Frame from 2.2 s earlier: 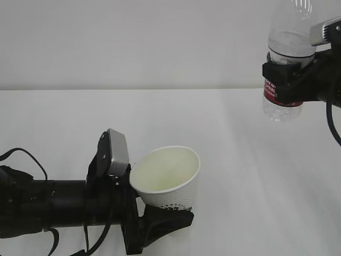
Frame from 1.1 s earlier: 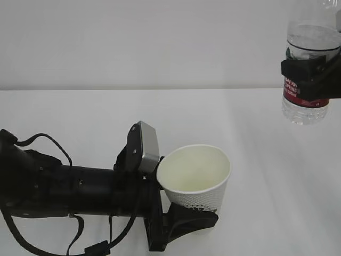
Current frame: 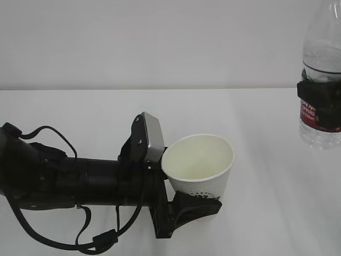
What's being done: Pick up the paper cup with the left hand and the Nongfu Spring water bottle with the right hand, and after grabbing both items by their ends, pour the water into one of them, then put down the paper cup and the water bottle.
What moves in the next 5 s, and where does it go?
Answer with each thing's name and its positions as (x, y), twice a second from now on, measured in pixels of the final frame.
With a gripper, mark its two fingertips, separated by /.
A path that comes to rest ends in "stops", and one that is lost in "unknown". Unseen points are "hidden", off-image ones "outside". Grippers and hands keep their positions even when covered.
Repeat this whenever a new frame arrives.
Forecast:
white paper cup: (198, 173) (205, 176) (213, 178) (219, 181) (220, 184) stops
clear water bottle with red label: (327, 73) (326, 76) (326, 79) (325, 81) (324, 82) (323, 83) (323, 84) (323, 85) (318, 93) (312, 98) (308, 99)
robot's left gripper: (210, 179)/(221, 211) (216, 196)/(228, 231) (225, 179)/(238, 211) (228, 188)/(239, 223) (228, 192)/(239, 227) stops
robot's right gripper: (300, 89)/(325, 79) (301, 101)/(325, 90) (300, 101)/(324, 89) (300, 102)/(324, 88) (301, 103)/(323, 86) (301, 104)/(323, 86) (301, 104)/(324, 87) (301, 105)/(323, 87) (298, 114)/(317, 92) (298, 119)/(313, 93) (297, 119)/(310, 91)

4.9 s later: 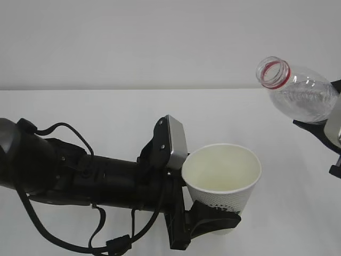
clear water bottle with red label: (309, 99) (306, 101) (305, 101) (305, 101) (306, 101) (306, 100) (307, 99) (307, 96) (308, 88) (310, 83) (307, 82)
robot's right gripper: (297, 119)/(310, 91) (296, 119)/(307, 90) (296, 116)/(306, 86) (298, 114)/(307, 84) (300, 109)/(310, 78) (302, 107)/(309, 77) (303, 106)/(311, 75) (304, 100)/(311, 69) (305, 90)/(313, 59) (308, 85)/(317, 54) (306, 82)/(314, 51)

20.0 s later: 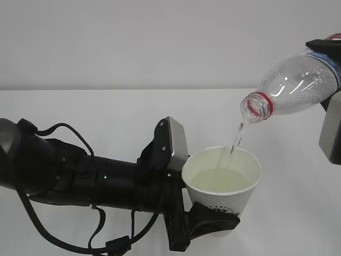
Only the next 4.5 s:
clear water bottle with red label: (304, 79) (304, 79) (304, 79) (304, 79) (304, 79) (304, 79) (304, 78) (306, 75) (308, 71) (311, 67)

